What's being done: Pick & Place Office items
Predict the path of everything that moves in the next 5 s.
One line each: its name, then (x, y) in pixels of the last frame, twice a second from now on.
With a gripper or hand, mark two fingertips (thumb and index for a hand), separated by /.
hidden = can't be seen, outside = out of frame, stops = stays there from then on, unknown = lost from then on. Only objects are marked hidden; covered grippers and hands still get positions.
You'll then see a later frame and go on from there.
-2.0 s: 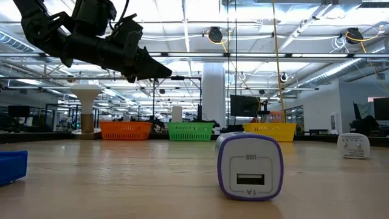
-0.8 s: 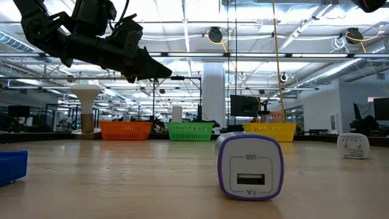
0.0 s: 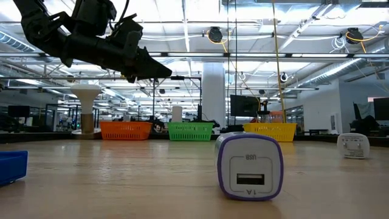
glass hourglass with black ends: hidden (310, 89) (293, 114) (295, 125) (300, 125) (300, 125) (300, 125) (290, 110) (282, 104) (280, 111) (279, 119)
robot's right gripper: outside (313, 71)/(315, 75) (285, 101)/(285, 102) (302, 115)/(300, 115) (297, 101)/(298, 99) (295, 96)/(315, 94) (294, 119)/(311, 117) (283, 108)/(294, 108) (279, 101)/(289, 100) (274, 108)/(284, 107) (275, 112)/(285, 111)

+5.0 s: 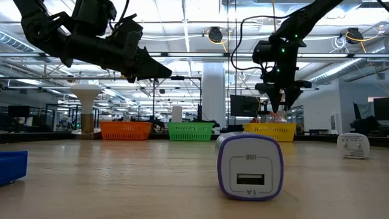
robot's left gripper: (172, 73)/(172, 72) (172, 73)/(172, 72) (172, 73)/(172, 72) (172, 73)/(172, 72) (173, 72)/(173, 71) (175, 71)/(175, 71) (177, 53)/(178, 51) (175, 17)/(175, 17) (178, 60)/(178, 59) (218, 51)/(218, 51) (206, 57)/(228, 34)
robot's right gripper: (275, 112)/(285, 111) (272, 117)/(282, 116) (271, 106)/(283, 105) (268, 89)/(272, 90) (254, 84)/(254, 84) (253, 76)/(253, 76) (267, 72)/(267, 72) (267, 64)/(267, 64) (266, 66)/(266, 66) (267, 71)/(267, 71) (268, 73)/(268, 73)

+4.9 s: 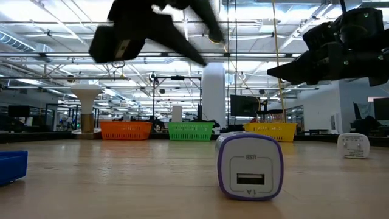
purple and white USB charger: (249, 167) (249, 167) (249, 167) (299, 173) hidden hidden hidden hidden hidden hidden hidden
robot's left gripper: (204, 61)/(220, 42) (224, 96)/(264, 75) (199, 110)/(273, 77) (207, 133)/(283, 100) (226, 157)/(306, 122) (344, 92)/outside (313, 88)/outside (266, 85)/(270, 83) (195, 77)/(195, 77) (170, 95)/(170, 94) (169, 98)/(169, 97)
robot's right gripper: (267, 71)/(267, 71) (271, 78)/(271, 78) (275, 76)/(275, 76) (275, 76)/(275, 76) (275, 76)/(275, 76) (276, 78)/(276, 78) (281, 81)/(281, 81) (294, 95)/(294, 95) (298, 80)/(298, 80) outside outside

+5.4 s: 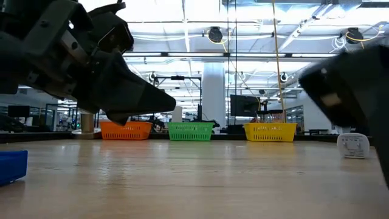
purple and white USB charger: hidden hidden hidden (255, 129) (256, 133) (257, 136) (258, 138) (258, 138) (258, 138) (254, 133) (232, 124)
robot's left gripper: (171, 101)/(170, 100) (170, 99)/(170, 98) (136, 102)/(136, 102) (155, 98)/(155, 97) (160, 105)/(160, 105) (162, 108)/(163, 107) (167, 112)/(167, 112) (167, 114)/(167, 113) (166, 119)/(166, 119) stops
robot's right gripper: outside outside (259, 105)/(256, 108) (274, 139)/(271, 137) (261, 140)/(257, 136) (252, 104)/(255, 104) (265, 109)/(264, 109) (258, 110)/(253, 112) (258, 135)/(254, 134) (256, 138)/(254, 137) (220, 98)/(222, 98)

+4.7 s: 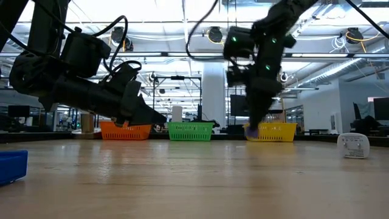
purple and white USB charger: (252, 130) (218, 120) (198, 119) hidden hidden hidden hidden hidden hidden hidden hidden
human hand: outside outside outside (295, 32)/(296, 54) (291, 68)/(293, 86) (278, 73)/(285, 93) (262, 65)/(273, 89) (255, 53)/(270, 81) (257, 49)/(275, 81) (290, 63)/(289, 85) (288, 58)/(290, 84)
robot's right gripper: (251, 131)/(250, 131) (211, 105)/(213, 104) (199, 120)/(200, 119) (198, 126)/(198, 124) (200, 130)/(200, 129) (199, 132)/(200, 130) (196, 131)/(197, 128) stops

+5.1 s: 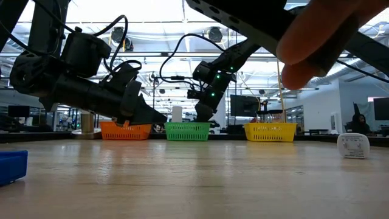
robot's left gripper: (166, 119)/(167, 119) (167, 119)/(167, 119) (179, 107)/(180, 107) (178, 86)/(178, 86) (172, 89)/(173, 89) (197, 92)/(197, 92) (207, 106)/(208, 105) stops
robot's right gripper: (196, 129)/(197, 128) (198, 106)/(200, 105) (219, 85)/(219, 85) (246, 78)/(246, 78) (251, 74)/(251, 74) (261, 80)/(261, 80) (299, 109)/(299, 109) (379, 108)/(379, 108) outside outside outside

